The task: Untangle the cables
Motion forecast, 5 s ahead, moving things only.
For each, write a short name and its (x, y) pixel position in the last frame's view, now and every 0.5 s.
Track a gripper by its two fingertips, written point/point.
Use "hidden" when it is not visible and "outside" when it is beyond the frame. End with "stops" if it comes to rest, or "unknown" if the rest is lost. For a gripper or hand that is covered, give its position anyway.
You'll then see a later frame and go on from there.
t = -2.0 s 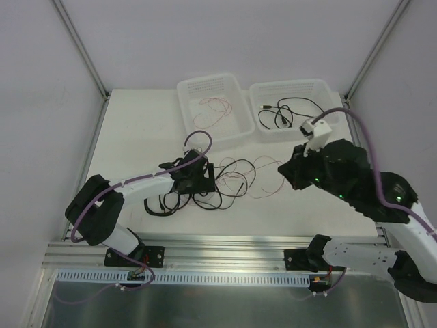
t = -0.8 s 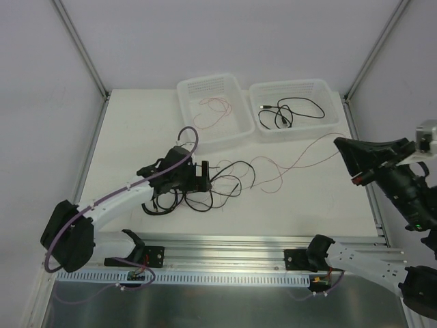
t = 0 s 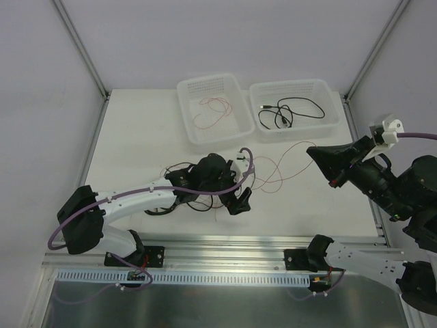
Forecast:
thin red wire: (261, 175) (264, 175) (237, 150) (193, 125) (196, 106) (205, 96) (206, 105) (211, 113) (213, 120) stops
robot's left gripper: (240, 188)/(250, 207) (250, 188)/(250, 189) (238, 137)/(238, 138) (222, 66)/(223, 66) (209, 47)/(210, 47) (213, 31)/(214, 31) (209, 40)/(210, 40) (200, 98)/(215, 102) (175, 120)/(198, 119) (163, 190)/(179, 186) (173, 191)/(177, 190)
robot's right gripper: (309, 147)/(309, 147) (311, 151)/(311, 151) (283, 178)/(292, 174) (276, 191)/(295, 182) (276, 193)/(294, 185) (273, 192)/(297, 183) (263, 196)/(286, 185) (259, 196)/(282, 185) (253, 199)/(275, 188) (236, 206)/(256, 195) (234, 210)/(253, 199)

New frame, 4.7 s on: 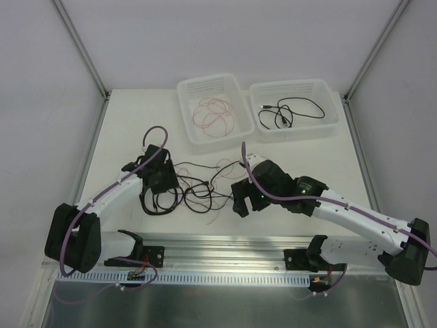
coiled thick black cable: (160, 197) (162, 196) (177, 160) (217, 168) (234, 178) (249, 175) (280, 148) (295, 106) (299, 111) (300, 118) (300, 118)
robot's left gripper: (167, 190)/(178, 186) (177, 191)/(177, 191) (188, 151)/(189, 151) (225, 184)/(226, 185) (237, 195)/(237, 196) (238, 190)/(243, 200) (200, 167)/(219, 179) (149, 180)/(171, 177) (149, 181)/(171, 179) (151, 184)/(173, 181) (153, 187)/(175, 184)
robot's right gripper: (234, 208)/(254, 197) (235, 211)/(254, 200) (237, 208)/(257, 197) (243, 185)/(264, 178) (239, 174)/(257, 174) (249, 177)/(250, 177) (290, 154)/(291, 154) (304, 105)/(305, 106) (295, 98)/(311, 107) (268, 136)/(286, 138) (222, 201)/(234, 192)

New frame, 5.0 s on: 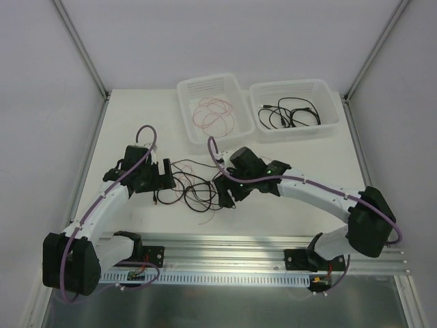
thin black cable: (201, 183) (201, 183) (227, 163) (244, 153) (246, 152) (250, 154) (244, 145) (233, 138) (227, 143) (232, 155) (232, 157)
flat black cable: (221, 184) (221, 185) (225, 193) (225, 189) stops
robot's left gripper: (153, 187)/(175, 184) (153, 188)/(175, 184) (153, 188)/(175, 184) (160, 183)/(181, 181) (211, 177)/(225, 194) (234, 188)/(236, 191) (239, 156)/(239, 156) (232, 137)/(232, 137) (229, 138)/(230, 138) (231, 164)/(231, 164) (232, 160)/(232, 160)
robot's right gripper: (220, 204)/(232, 194) (220, 207)/(220, 207) (237, 154)/(237, 154) (261, 140)/(261, 140) (260, 139)/(260, 139) (265, 146)/(265, 146) (264, 167)/(264, 167) (252, 185)/(265, 177) (246, 191)/(264, 174) (227, 196)/(244, 180) (215, 189)/(225, 178)

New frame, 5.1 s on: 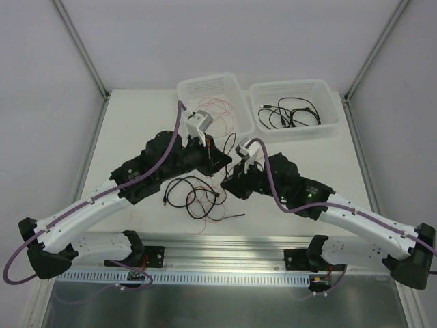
thin black cable: (231, 157) (240, 156) (269, 129) (290, 116) (291, 125) stops
robot's left gripper: (232, 158)/(232, 158) (212, 151)/(230, 160) (186, 155)/(208, 162) (163, 158)/(187, 163) (159, 164)/(182, 170) (159, 164)/(183, 170) (159, 164)/(182, 171) (160, 167)/(183, 174) stops
robot's right gripper: (221, 184)/(223, 182) (240, 168)/(240, 168) (284, 97)/(284, 97) (304, 57)/(304, 57) (283, 109)/(295, 107) (321, 120)/(337, 127) (328, 132)/(338, 141) (324, 127)/(335, 133) (314, 129)/(324, 133) (309, 134)/(318, 138) (311, 130)/(320, 134)

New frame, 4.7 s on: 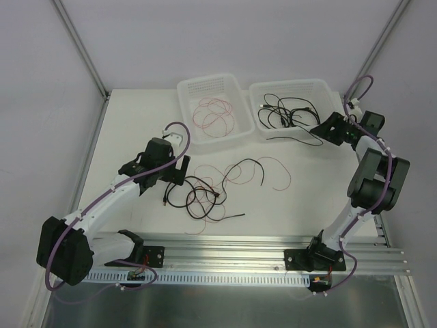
thin black cable: (290, 123) (290, 123) (289, 123) (288, 125) (295, 115) (289, 87) (288, 85) (293, 95) stops
robot's left gripper: (160, 168)/(183, 175) (160, 168)/(183, 176) (161, 169)/(183, 177) (161, 169)/(184, 177) (161, 169)/(184, 177) (161, 169)/(184, 177) (161, 170)/(184, 178) (161, 171)/(184, 179) (161, 171)/(184, 179) (164, 173)/(186, 179) (178, 200)/(199, 202)
robot's right gripper: (311, 131)/(320, 135) (310, 131)/(318, 136) (309, 136)/(312, 137) (303, 138)/(303, 138) (307, 110)/(307, 110) (308, 52)/(308, 52) (307, 67)/(307, 67) (305, 105)/(307, 108) (318, 99)/(334, 107) (283, 131)/(306, 133) (247, 197)/(268, 193)

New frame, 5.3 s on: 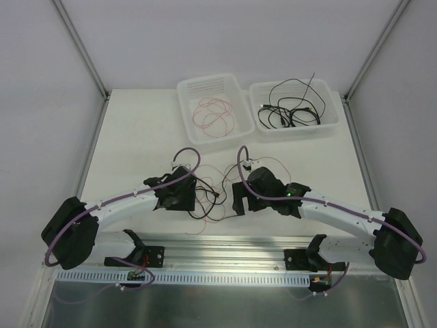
thin red wire: (228, 187) (231, 186) (233, 183) (231, 179) stops
looped black USB cable: (191, 195) (196, 189) (197, 166) (188, 187) (201, 185) (214, 193) (226, 179) (231, 172) (242, 173) (264, 171) (281, 169)
flat black cable: (227, 189) (224, 183) (219, 167) (213, 195) (217, 196) (225, 195) (230, 188) (232, 187) (229, 186) (220, 185) (213, 190)
robot's left gripper: (180, 207)/(193, 208) (188, 202)/(189, 202) (174, 156)/(174, 156) (171, 172)/(172, 172) (184, 168)/(185, 168) (183, 167)/(187, 168) (177, 174)/(198, 179) (211, 188)/(226, 196) (225, 194)/(226, 195) (193, 184)/(193, 184) (189, 193)/(207, 191)
robot's right gripper: (234, 207)/(255, 200) (229, 207)/(250, 200) (234, 197)/(255, 189) (228, 195)/(247, 183) (208, 212)/(220, 192) (209, 209)/(209, 208) (223, 173)/(224, 173) (224, 174)/(224, 173) (227, 174)/(227, 173) (259, 176)/(259, 176) (280, 162)/(280, 162)

